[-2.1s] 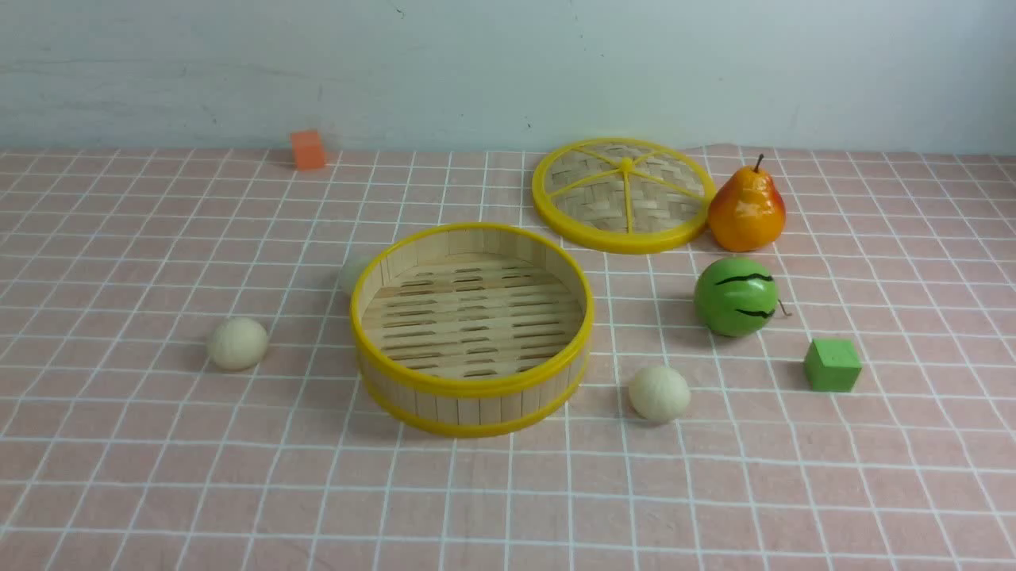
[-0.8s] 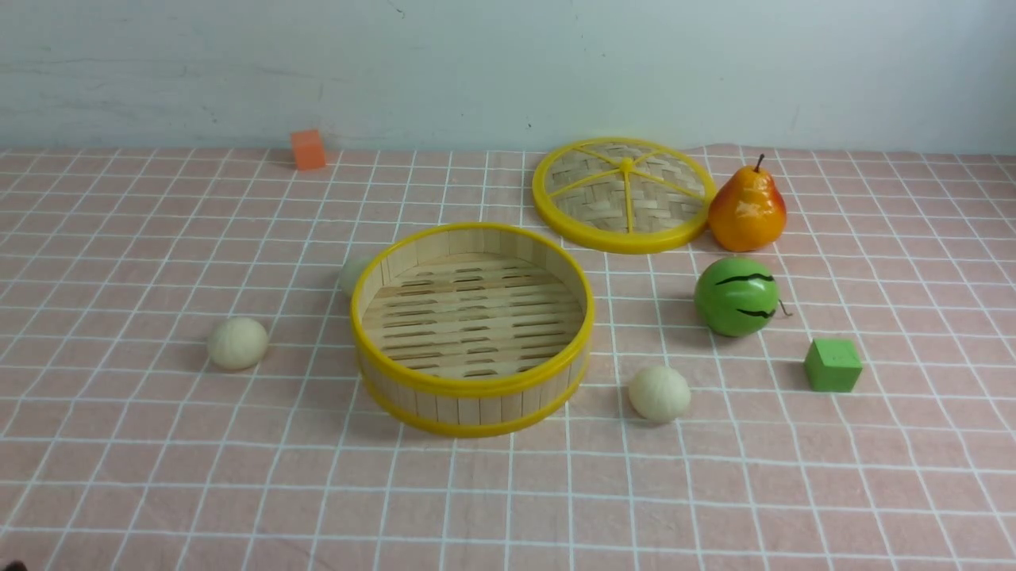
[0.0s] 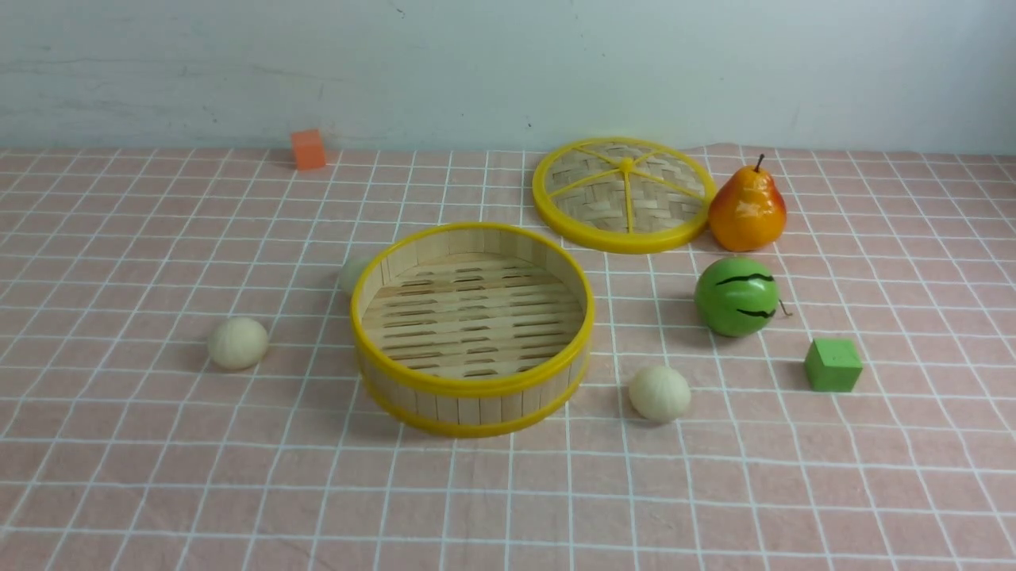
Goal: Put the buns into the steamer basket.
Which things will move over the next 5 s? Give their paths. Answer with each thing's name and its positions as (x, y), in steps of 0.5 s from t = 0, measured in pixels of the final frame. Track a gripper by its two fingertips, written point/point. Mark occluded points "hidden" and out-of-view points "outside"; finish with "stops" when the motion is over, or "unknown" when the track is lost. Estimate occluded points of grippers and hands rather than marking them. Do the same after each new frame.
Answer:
white bun: (364, 279) (364, 279) (364, 279) (364, 279) (364, 278) (370, 227) (400, 249) (432, 320) stops
robot's left gripper: outside (54, 145)/(54, 145) (261, 230)/(261, 230) (347, 220)/(380, 215) (348, 272)/(392, 256) (362, 225)/(363, 225) (446, 278)/(449, 278) (407, 305)/(468, 307) (241, 148)/(323, 148) (196, 323)/(267, 314) (204, 331)/(273, 322)
robot's right gripper: outside outside (881, 445)/(884, 444) (858, 457)/(862, 456) (845, 458)/(849, 457) (841, 459)/(845, 458) (839, 455)/(845, 454) (839, 456)/(845, 455) (842, 475)/(849, 474) (833, 464)/(841, 462) (814, 476)/(824, 474)

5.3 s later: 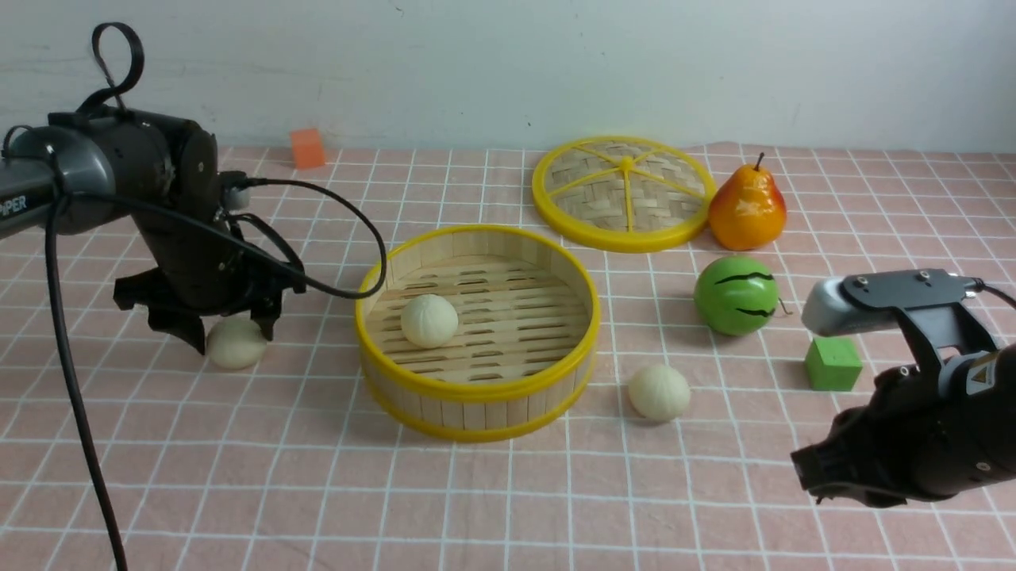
white bun: (237, 343) (237, 328) (451, 316) (462, 331) (473, 347) stops
white bun: (659, 392) (659, 392) (659, 392) (658, 392) (658, 392) (656, 368) (585, 320) (488, 308) stops
robot's left gripper: (218, 335)/(278, 328) (247, 326)/(249, 326) (457, 304)/(459, 305) (474, 356)/(524, 366) (384, 151)/(464, 160) (90, 308)/(151, 318) outside outside/(39, 499) stops
robot's right gripper: (804, 479)/(814, 477) (803, 478)/(814, 476) (799, 466)/(811, 464) (798, 465)/(811, 462) (713, 430)/(769, 417) (633, 400)/(662, 389) (597, 254)/(601, 252) (480, 304)/(487, 299) (447, 246)/(505, 212) outside (1000, 487)/(1000, 486)

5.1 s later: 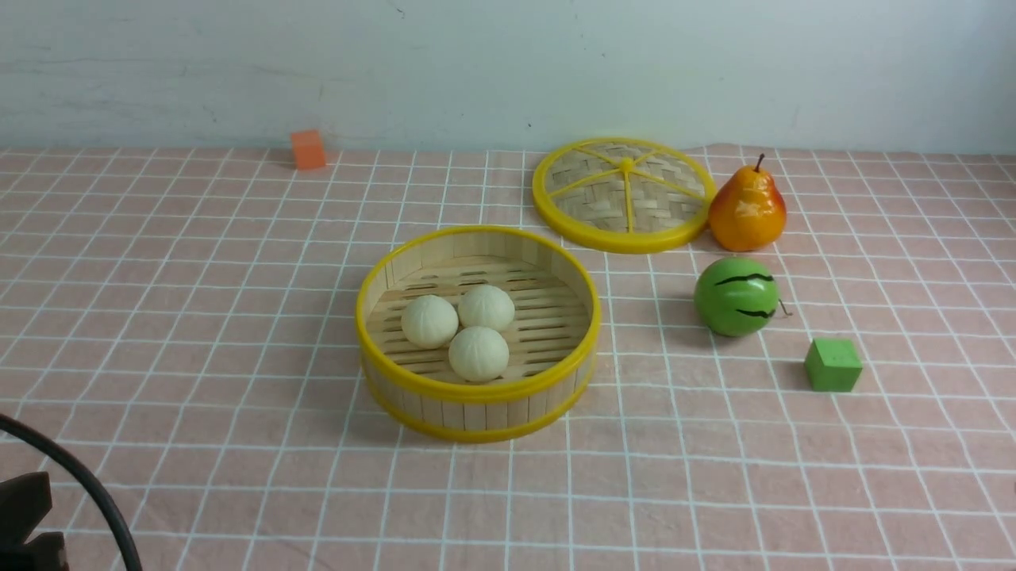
robot's left gripper: outside/(43, 494) outside/(40, 496) outside/(36, 499) outside/(36, 500) outside outside outside outside stops

